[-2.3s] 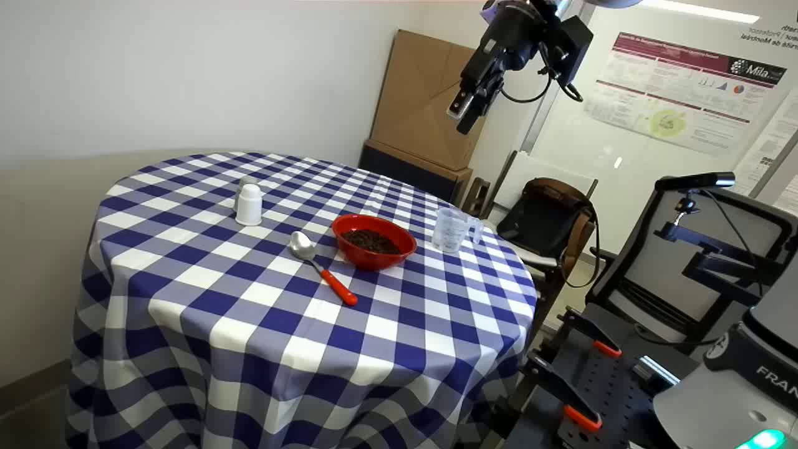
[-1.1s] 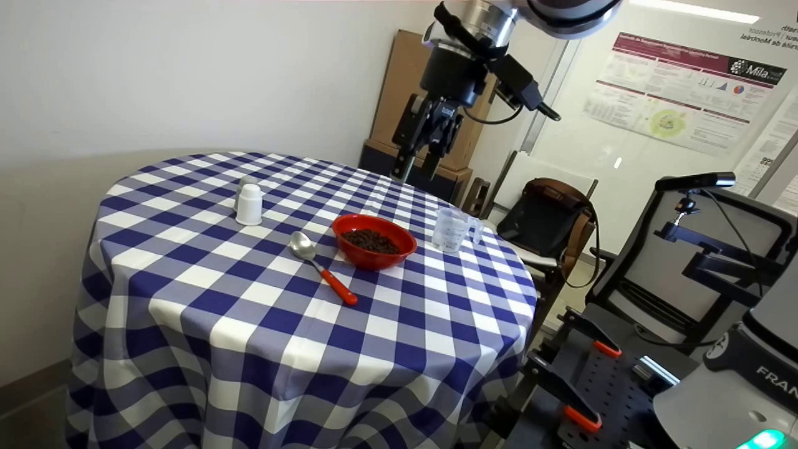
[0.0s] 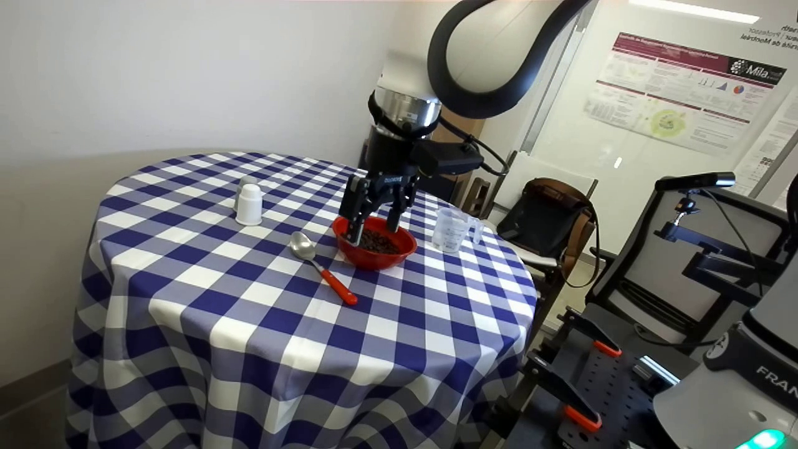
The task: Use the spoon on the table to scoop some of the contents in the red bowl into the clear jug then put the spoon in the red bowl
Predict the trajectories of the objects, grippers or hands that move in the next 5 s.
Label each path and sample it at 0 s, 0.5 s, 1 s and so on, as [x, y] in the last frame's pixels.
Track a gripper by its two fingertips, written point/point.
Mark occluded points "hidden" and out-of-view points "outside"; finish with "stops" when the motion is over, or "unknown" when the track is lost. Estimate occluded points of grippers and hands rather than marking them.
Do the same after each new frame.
spoon with red handle: [322, 268] [322, 268] [322, 268] [322, 268] [322, 268] [321, 268] [320, 268] [309, 249] [303, 211] [346, 196] [384, 204]
gripper: [387, 230]/[352, 242] [372, 243]/[333, 259] [368, 255]/[325, 271] [362, 268]/[317, 280] [362, 278]/[319, 290] [351, 288]/[330, 294] [345, 289]/[336, 292] [338, 279]/[329, 281] [321, 234]/[311, 232] [367, 210]/[359, 206] [416, 221]/[409, 219]

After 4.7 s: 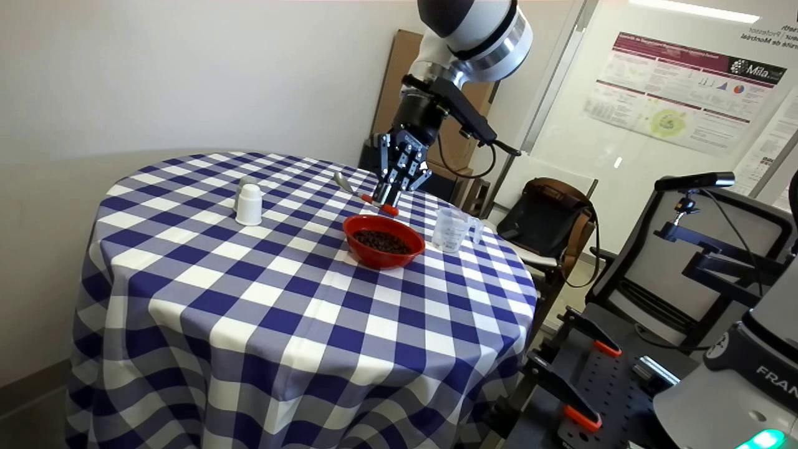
spoon with red handle: [364, 195] [394, 209] [410, 222] [407, 230] [407, 235] [409, 236] [411, 238] [409, 239] stops
gripper: [385, 212]/[378, 208] [428, 226]/[422, 224] [441, 228]/[434, 226] [435, 236]/[429, 234] [438, 233]/[431, 231] [444, 234]/[437, 231] [444, 236]/[437, 233] [440, 238]/[433, 236] [435, 242]/[429, 242] [433, 243]/[427, 245] [434, 245]/[429, 248]

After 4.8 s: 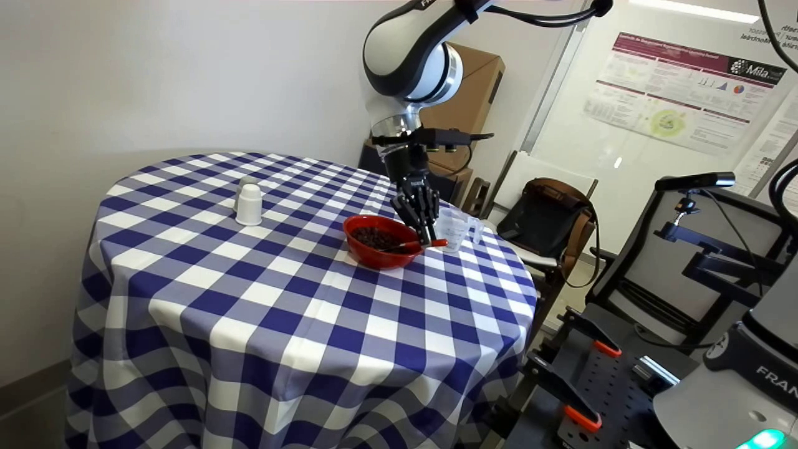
spoon with red handle: [403, 243] [405, 240] [410, 233] [416, 223] [422, 211] [433, 200] [449, 198] [465, 197] [475, 200] [485, 204] [488, 204]
spoonful of dark beans: [372, 237] [373, 235] [377, 229] [383, 218] [390, 206] [402, 195] [421, 192] [438, 190] [448, 195] [458, 199] [458, 205]
gripper: [433, 245]/[428, 247] [436, 245]/[432, 247] [440, 237]/[436, 239] [445, 229]/[440, 231] [449, 217]/[444, 219] [459, 208]/[454, 209] [473, 206]/[468, 206] [490, 204]/[484, 204] [501, 209]/[496, 209] [510, 211]/[504, 212] [510, 210]/[505, 211]

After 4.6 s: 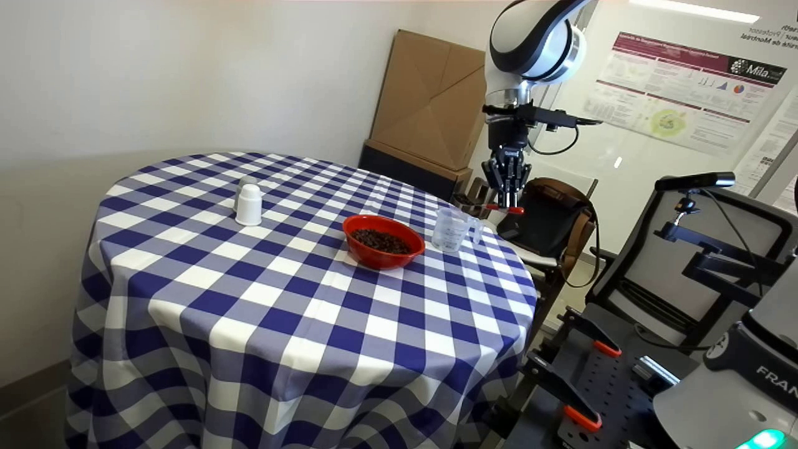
spoon with red handle: [487, 205] [488, 203] [488, 202] [489, 201] [491, 198] [489, 196] [481, 192] [436, 191] [419, 213] [416, 232] [409, 242]
spoonful of dark beans: [460, 200] [458, 206] [455, 212] [452, 220] [446, 243] stops
gripper: [510, 211]/[505, 212] [511, 210]/[505, 211] [512, 209]/[506, 211] [512, 205]/[507, 208] [514, 201]/[510, 206] [522, 196]/[518, 202] [505, 197]/[500, 202] [460, 198]/[455, 202] [446, 222]/[442, 225] [446, 240]/[443, 244] [437, 249]/[433, 253]

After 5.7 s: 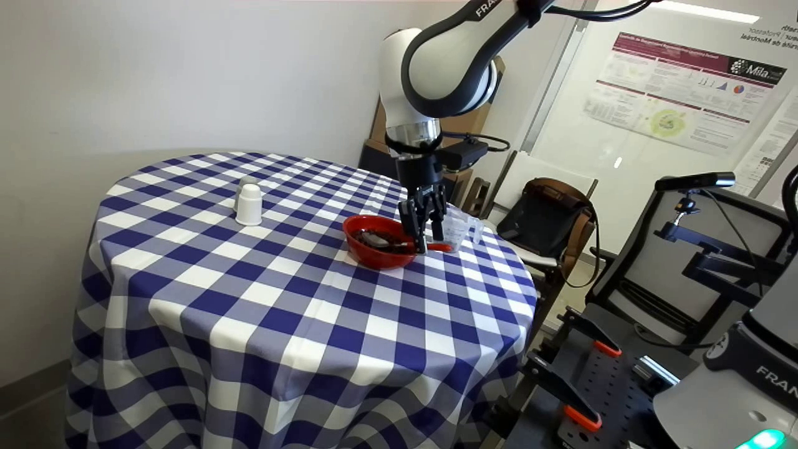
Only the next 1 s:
gripper: [438, 240]/[422, 254] [421, 213]/[397, 227] [425, 186]/[393, 188]

